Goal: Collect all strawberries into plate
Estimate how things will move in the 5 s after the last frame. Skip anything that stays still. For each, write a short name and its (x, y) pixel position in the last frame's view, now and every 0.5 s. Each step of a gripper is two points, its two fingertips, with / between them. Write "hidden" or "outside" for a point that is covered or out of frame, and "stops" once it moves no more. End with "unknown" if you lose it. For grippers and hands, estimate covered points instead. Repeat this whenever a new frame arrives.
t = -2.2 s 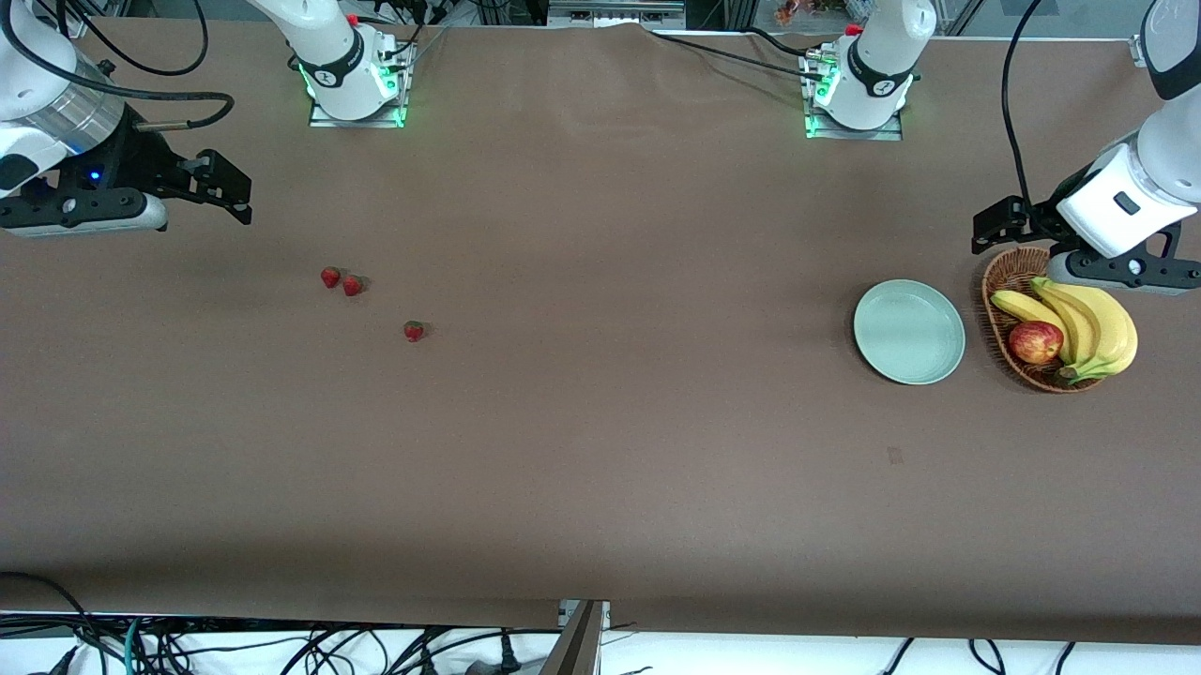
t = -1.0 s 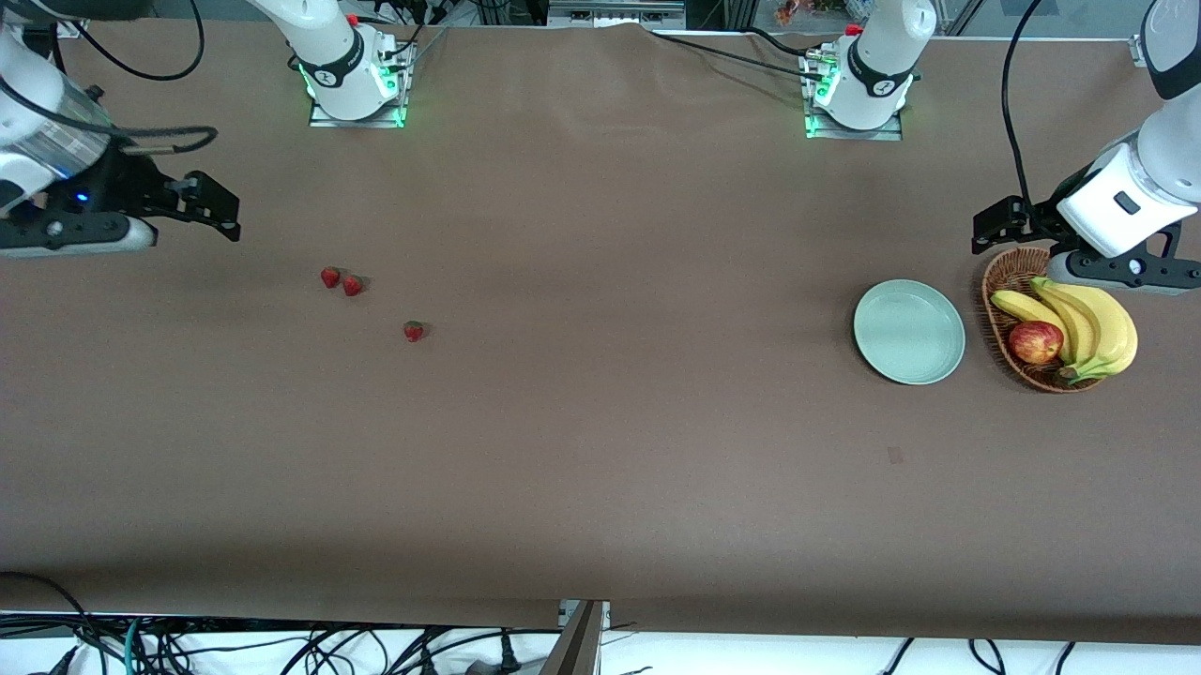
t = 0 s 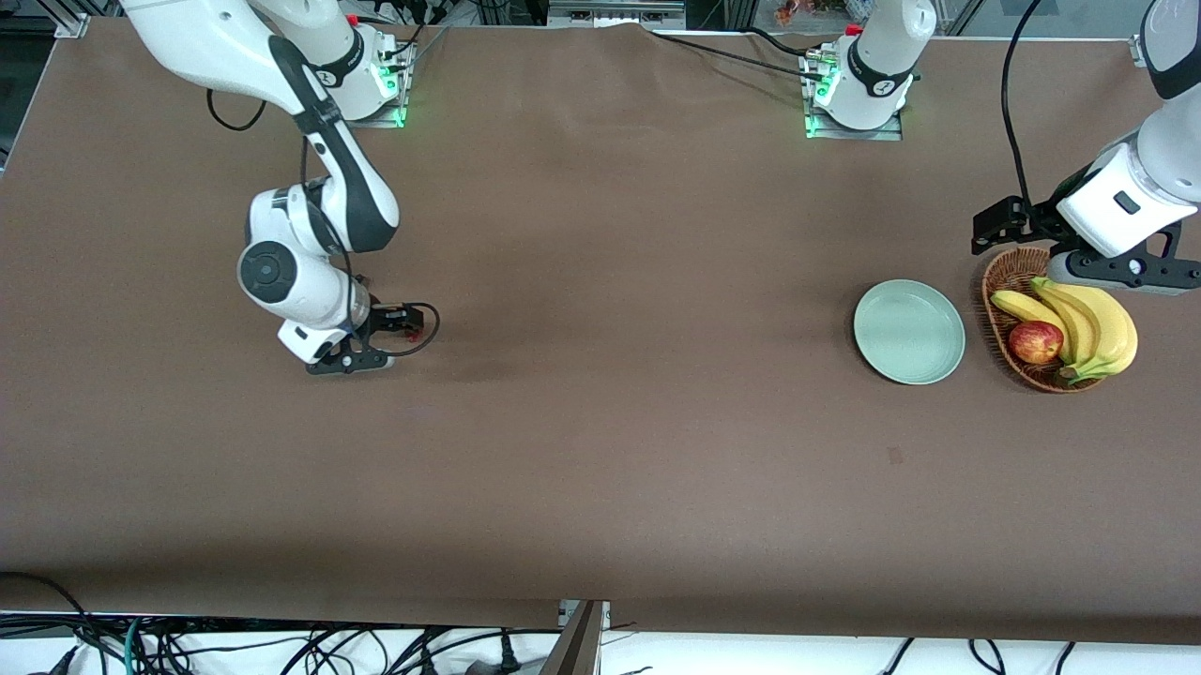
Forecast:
red strawberry: (413, 330) (413, 330) (417, 332) (490, 337) (618, 340) (711, 332) (747, 332) (753, 334) (753, 334) hidden hidden
robot's left gripper: (976, 248)/(1047, 255) (976, 248)/(1047, 255) (976, 248)/(1047, 256) (976, 250)/(1048, 257) (973, 252)/(1043, 259) (962, 265)/(1029, 272) (928, 286)/(990, 293) (796, 304)/(851, 304) (741, 334)/(789, 327) (732, 339)/(776, 328) (744, 337)/(759, 333)
robot's right gripper: (365, 334)/(413, 329) (399, 331)/(436, 328) (410, 333)/(425, 331) (467, 339)/(483, 340) (609, 348)/(624, 353) (711, 313)/(728, 320) (659, 336)/(700, 353) (523, 356)/(575, 364) (357, 329)/(409, 328) (311, 276)/(356, 278) (328, 283)/(369, 284)

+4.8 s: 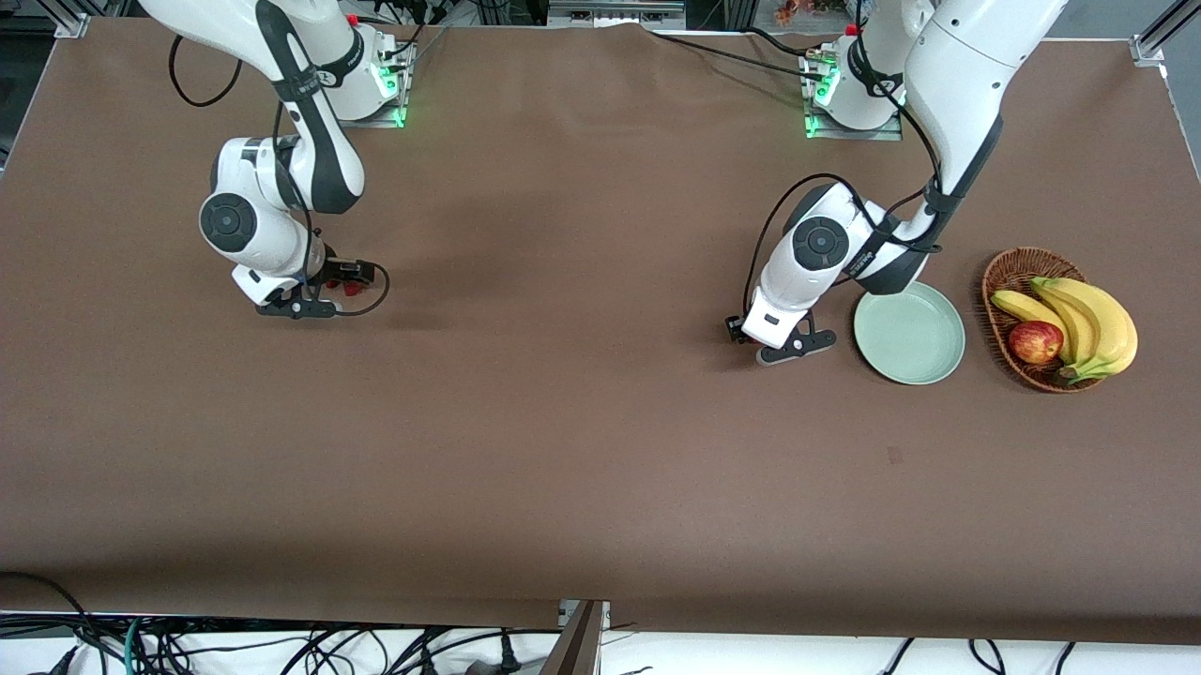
red strawberry: (353, 285) (353, 285) (358, 287) (452, 317) (565, 337) (675, 329) (731, 305) (753, 295) hidden hidden hidden
robot's left gripper: (739, 338)/(765, 331) (755, 342)/(770, 337) (872, 348)/(889, 345) (931, 333)/(947, 333) (920, 329)/(951, 330) (926, 332)/(977, 332) (907, 332)/(958, 331) (798, 332)/(846, 324) (747, 308)/(791, 295) (737, 300)/(779, 286) (744, 299)/(767, 291)
robot's right gripper: (321, 278)/(363, 280) (334, 285)/(367, 286) (350, 286)/(366, 287) (418, 316)/(435, 318) (558, 341)/(575, 346) (683, 320)/(698, 326) (661, 327)/(698, 341) (517, 336)/(570, 345) (324, 327)/(377, 325) (288, 281)/(334, 280) (301, 279)/(338, 279)

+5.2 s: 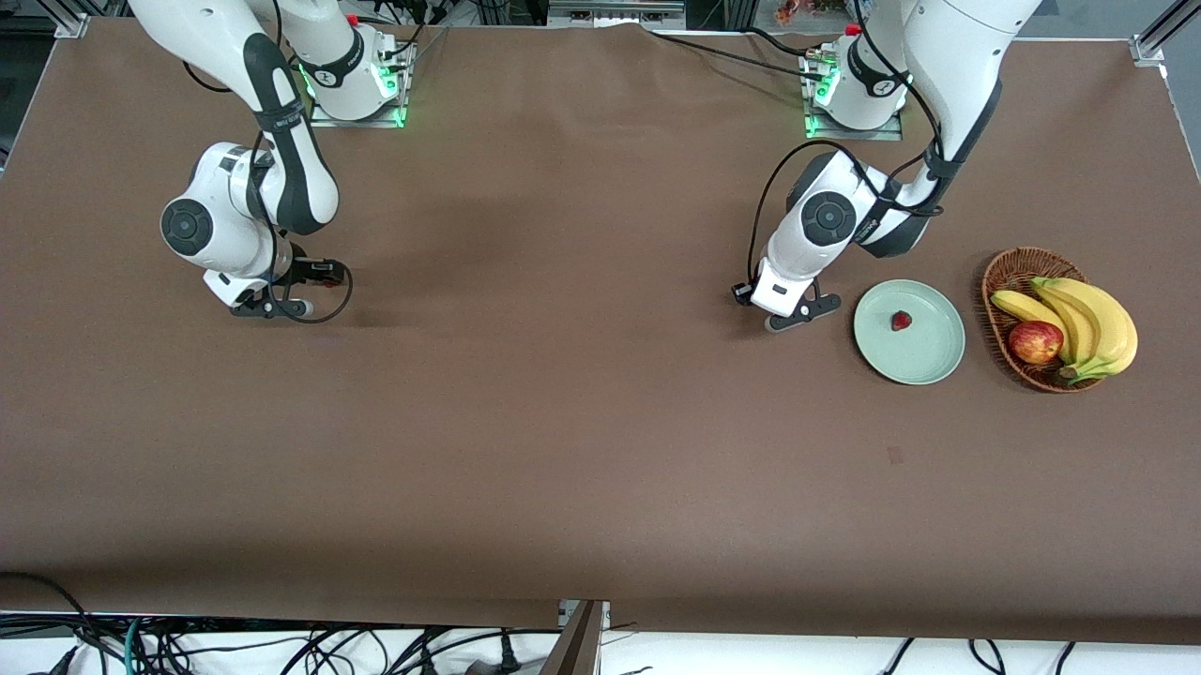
red strawberry: (330, 277) (330, 277) (390, 308) (596, 348) (676, 359) (685, 362) (685, 362) (685, 362) hidden hidden hidden
robot's left gripper: (747, 301)/(762, 295) (784, 332)/(800, 326) (893, 344)/(909, 340) (896, 339)/(916, 337) (906, 347)/(952, 344) (868, 349)/(918, 344) (736, 373)/(782, 359) (681, 372)/(726, 356) (658, 363)/(701, 348) (674, 363)/(691, 357) (705, 378)/(722, 372)
robot's right gripper: (304, 279)/(337, 279) (322, 280)/(338, 279) (379, 314)/(395, 313) (589, 350)/(604, 354) (684, 335)/(712, 346) (597, 353)/(644, 372) (443, 335)/(497, 352) (251, 270)/(314, 277) (174, 218)/(245, 217) (160, 218)/(235, 217) (144, 217)/(221, 217)

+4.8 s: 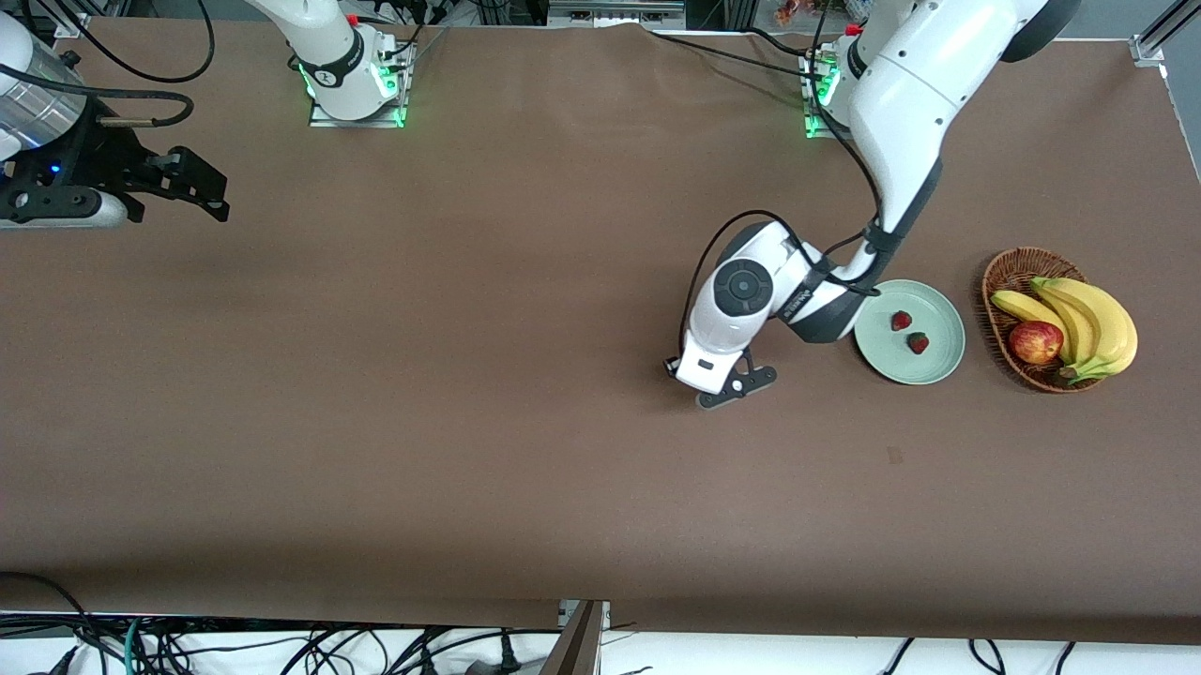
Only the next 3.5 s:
red strawberry: hidden hidden (881, 342) (876, 334) (870, 326) stops
robot's left gripper: (688, 374)/(704, 367) (784, 375)/(802, 371) (873, 338)/(891, 337) (867, 327)/(887, 327) (890, 330)/(941, 330) (928, 291)/(986, 293) (946, 264)/(1010, 268) (969, 254)/(1035, 257)

